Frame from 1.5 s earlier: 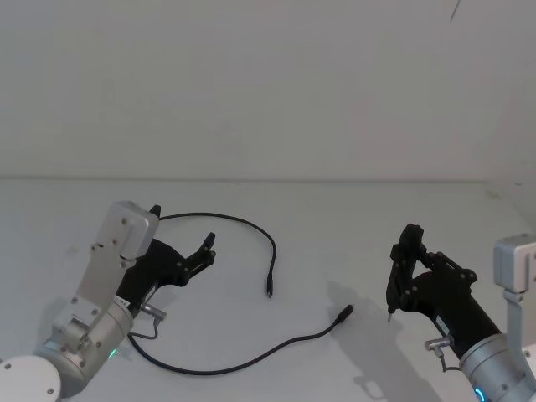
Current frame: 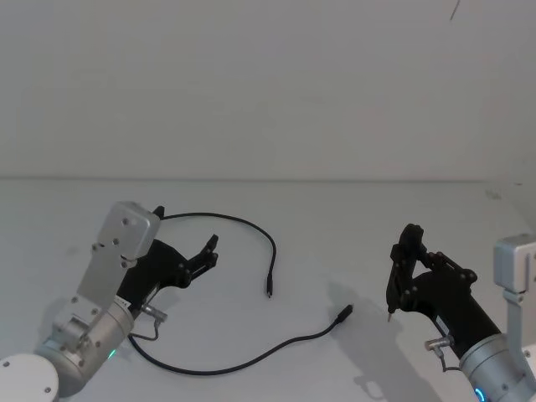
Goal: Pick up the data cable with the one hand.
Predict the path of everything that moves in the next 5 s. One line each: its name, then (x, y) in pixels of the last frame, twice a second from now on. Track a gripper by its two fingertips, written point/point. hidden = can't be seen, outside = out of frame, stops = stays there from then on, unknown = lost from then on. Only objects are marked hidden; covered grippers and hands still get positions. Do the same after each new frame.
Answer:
robot's left gripper: (165, 207)/(217, 236) (186, 222)/(233, 258) (215, 253)/(253, 297) (252, 284)/(285, 330) (268, 297)/(304, 337) (275, 307)/(313, 345) (281, 317)/(318, 353) (291, 328)/(312, 348) (298, 337)/(301, 341) (299, 337)/(302, 340) (297, 330)/(299, 333)
robot's right gripper: (398, 245)/(414, 241) (398, 245)/(414, 241) (398, 245)/(414, 241) (398, 245)/(414, 241) (398, 245)/(414, 241) (398, 245)/(414, 241) (398, 245)/(414, 241) (398, 245)/(414, 241) (398, 245)/(414, 241) (400, 234)/(417, 230) (399, 202)/(415, 198)

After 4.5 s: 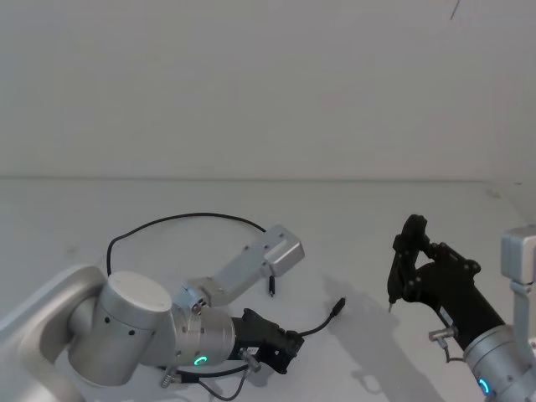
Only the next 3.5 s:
robot's left gripper: (299, 337)/(302, 340) (297, 330)/(299, 333) (291, 320)/(293, 323) (288, 317)/(290, 320) stops
robot's right gripper: (400, 234)/(417, 230) (399, 202)/(415, 198) (391, 187)/(407, 183) (377, 185)/(392, 180) (368, 188)/(382, 184) stops

